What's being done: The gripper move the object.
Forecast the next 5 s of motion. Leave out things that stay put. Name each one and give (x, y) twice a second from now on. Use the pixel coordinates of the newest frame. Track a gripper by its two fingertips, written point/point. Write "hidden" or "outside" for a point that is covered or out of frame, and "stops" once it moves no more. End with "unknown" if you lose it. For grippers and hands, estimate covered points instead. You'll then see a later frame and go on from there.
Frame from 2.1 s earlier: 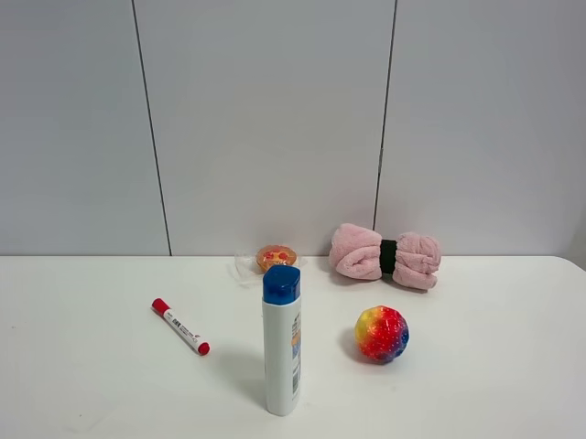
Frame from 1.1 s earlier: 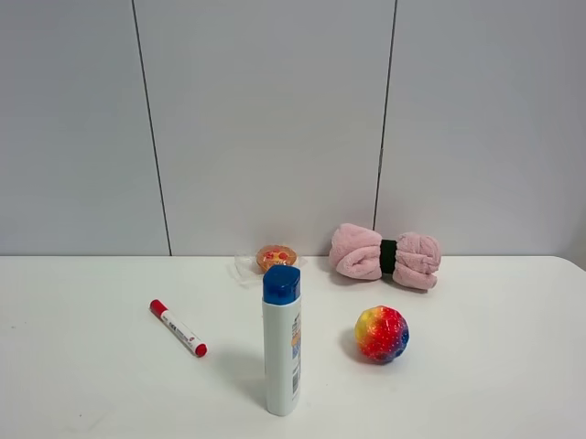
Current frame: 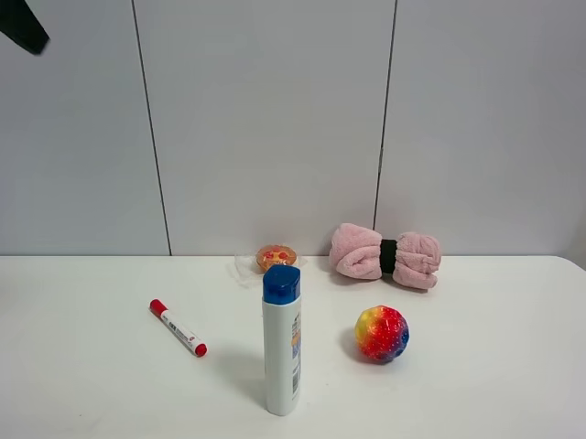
white marker with red cap: (178, 327) (178, 327) (178, 327) (178, 327) (178, 327) (178, 327) (178, 327) (178, 327) (173, 330) (174, 320) (225, 241)
black robot gripper: (0, 59)/(40, 53) (70, 154)/(124, 145) (126, 235)/(191, 224) (140, 277)/(204, 264) (145, 308)/(208, 294) (140, 326)/(204, 312) (142, 335)/(204, 321) (151, 337)/(203, 324) (159, 332)/(188, 327) (170, 314)/(186, 315) (228, 234)/(239, 239)

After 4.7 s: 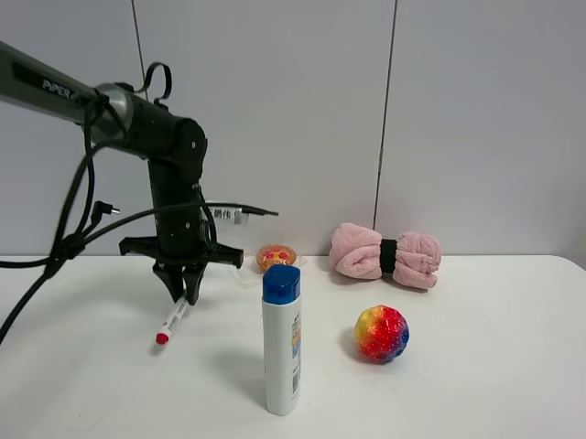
white marker with red cap: (179, 311) (252, 202) (315, 135) (344, 203) (354, 248) (353, 279) (356, 287) (357, 292) (357, 297) stops
black robot gripper: (178, 302)/(192, 305) (256, 196)/(266, 202) (321, 134)/(326, 142) (344, 208)/(348, 216) (352, 257)/(355, 266) (353, 291)/(355, 302) (355, 297)/(358, 308) (347, 246)/(345, 261) (338, 184)/(329, 203) (331, 140)/(318, 161) outside

